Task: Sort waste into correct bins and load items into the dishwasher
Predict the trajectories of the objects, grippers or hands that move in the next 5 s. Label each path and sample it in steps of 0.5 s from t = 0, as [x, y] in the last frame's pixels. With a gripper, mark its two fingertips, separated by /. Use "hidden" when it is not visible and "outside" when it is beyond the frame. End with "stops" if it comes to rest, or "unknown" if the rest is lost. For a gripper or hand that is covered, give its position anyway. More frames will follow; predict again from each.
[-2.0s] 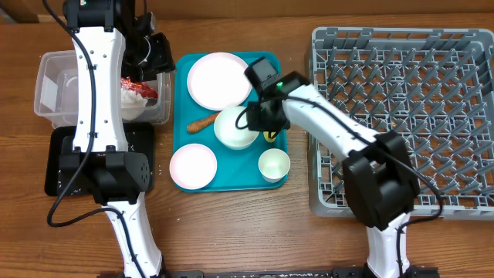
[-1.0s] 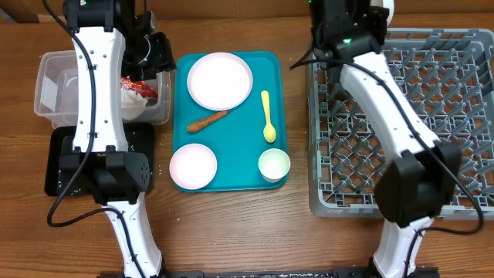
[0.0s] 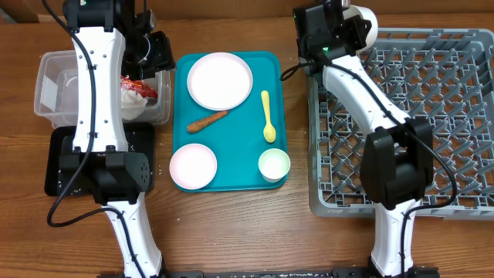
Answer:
white bowl: [360, 28] [357, 33] [358, 36] [365, 42] [356, 48] [341, 60] [332, 72] stops
pink bowl: [193, 166] [193, 166] [193, 166] [193, 166] [193, 166] [193, 166] [193, 166] [194, 166] [198, 166] [202, 165] [227, 123]
robot's left gripper: [156, 75]/[175, 68] [155, 74]/[175, 67] [154, 74]/[174, 67] [154, 74]/[174, 67] [154, 74]/[174, 67] [153, 72]/[175, 65] [153, 71]/[175, 64] [130, 76]/[151, 67] [125, 77]/[144, 67] stops
robot's right gripper: [369, 28]/[369, 28] [367, 34]/[368, 34] [371, 37]/[371, 37] [381, 40]/[381, 40] [357, 45]/[357, 45] [340, 58]/[350, 49] [306, 60]/[331, 42] [231, 123]/[255, 103] [211, 160]/[230, 153] [222, 162]/[222, 162] [237, 120]/[237, 120]

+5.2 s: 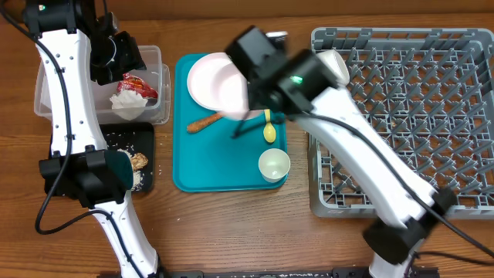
pink bowl: [242, 94] [343, 94] [369, 94] [373, 97] [366, 103] [352, 111] [338, 125] hidden [337, 126] stops
robot's left gripper: [125, 78]/[146, 68] [125, 77]/[146, 67] [128, 74]/[149, 64] [128, 73]/[148, 63] [127, 71]/[148, 61] [127, 69]/[148, 59] [126, 68]/[148, 57] [127, 66]/[147, 57] [107, 42]/[136, 32] [101, 44]/[131, 33] [98, 46]/[134, 34]
robot's right gripper: [282, 90]/[282, 90] [363, 95]/[363, 95] [391, 93]/[391, 93] [388, 98]/[388, 98] [385, 108]/[385, 108] [353, 127]/[367, 123] [334, 120]/[369, 113] [280, 66]/[322, 72] [229, 61]/[266, 63] [236, 93]/[252, 96] [244, 104]/[249, 105]

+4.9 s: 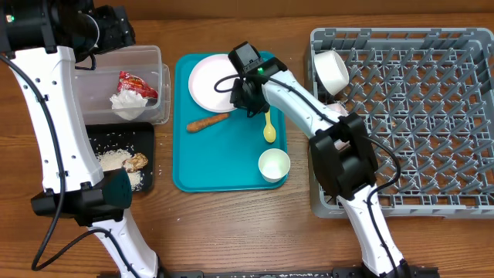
pink plate: [221, 83] [217, 91] [256, 71] [323, 32] [383, 30] [384, 35] [382, 46] [378, 51] stops
carrot: [207, 122] [200, 146] [198, 155] stops
robot's left gripper: [98, 45]/[133, 33] [98, 46]/[134, 33] [97, 44]/[134, 31] [96, 42]/[133, 29] [90, 40]/[128, 27] [90, 39]/[128, 26] [89, 39]/[128, 25] [89, 39]/[128, 25] [88, 39]/[129, 25] [106, 56]/[145, 44] [191, 110]/[224, 109]
robot's right gripper: [243, 104]/[250, 105] [247, 103]/[247, 103] [278, 63]/[279, 63] [383, 22]/[383, 22] [443, 32]/[444, 32] [421, 36]/[422, 36] [407, 51]/[422, 50] [383, 52]/[426, 50] [278, 64]/[317, 57] [252, 106]/[284, 98] [283, 96]/[316, 96]

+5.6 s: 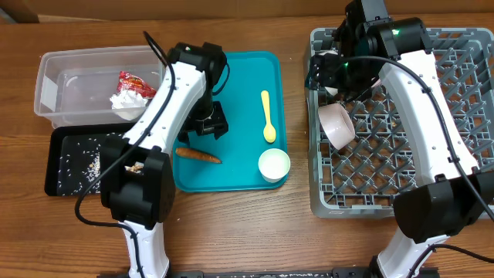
carrot: [198, 155] [199, 156] [201, 157] [195, 118] [137, 99] [103, 130] [108, 160] [110, 166] stops
robot's left gripper: [188, 144]/[214, 138] [188, 157]/[207, 150] [198, 160]/[200, 159] [199, 111]/[202, 110] [149, 67]/[153, 66] [80, 128]/[83, 125] [105, 165]/[113, 157] [97, 163]/[113, 147] [124, 100]/[152, 87] [213, 122]/[240, 124] [242, 141]/[271, 149]
robot's right gripper: [309, 88]/[342, 92] [309, 90]/[343, 93] [309, 90]/[343, 93] [308, 91]/[343, 94] [308, 92]/[344, 95] [308, 91]/[344, 94] [308, 93]/[344, 96] [309, 94]/[345, 97] [302, 93]/[338, 95] stops

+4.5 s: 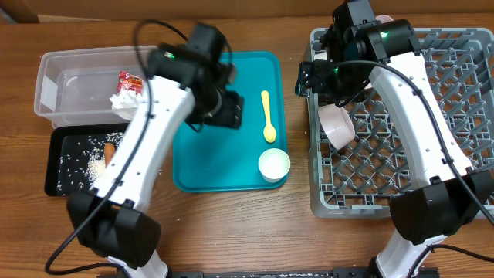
white cup: [274, 165] [274, 165] [265, 139] [255, 112] [236, 80] [209, 43] [214, 44] [220, 44] [236, 40] [297, 26] [354, 63]
robot's left gripper: [213, 122]/[240, 124] [242, 141]/[271, 149] [255, 163]/[255, 163] [246, 136]/[247, 137] [210, 65]/[210, 65] [211, 50]/[211, 50] [223, 53]/[223, 53] [226, 53]/[226, 53] [227, 59]/[228, 54] [226, 60]/[227, 55] [216, 70]/[222, 67]
robot's right gripper: [299, 95]/[335, 96] [300, 96]/[336, 97] [300, 97]/[336, 99] [299, 97]/[335, 99] [260, 58]/[283, 57] [245, 55]/[251, 46] [237, 58]/[241, 46] [230, 61]/[232, 52] [235, 57]/[238, 49] [306, 30]/[311, 31] [364, 78]/[388, 86]

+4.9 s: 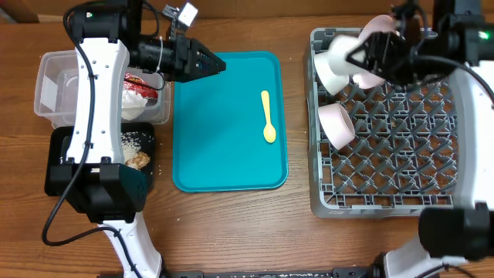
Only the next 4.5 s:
white cup: [350, 55] [374, 94] [387, 120] [385, 125] [383, 128] stops
yellow spoon: [268, 117] [268, 117] [268, 117] [268, 117] [268, 117] [268, 117] [268, 117] [268, 118] [268, 122] [294, 107]
robot's left gripper: [219, 69]/[224, 65] [203, 75]/[211, 72] [199, 76]/[206, 74] [199, 78]/[209, 75] [191, 79]/[208, 75] [161, 72]/[186, 65] [150, 74]/[179, 65] [149, 75]/[180, 66] stops
robot's right gripper: [350, 65]/[371, 72] [392, 107]/[421, 117] [378, 110]/[404, 120] [374, 112]/[402, 123] [365, 90]/[401, 102] [267, 89]/[296, 88] [262, 122]/[284, 121] [265, 123]/[277, 123] [268, 126]/[270, 126] [281, 102]/[282, 102]

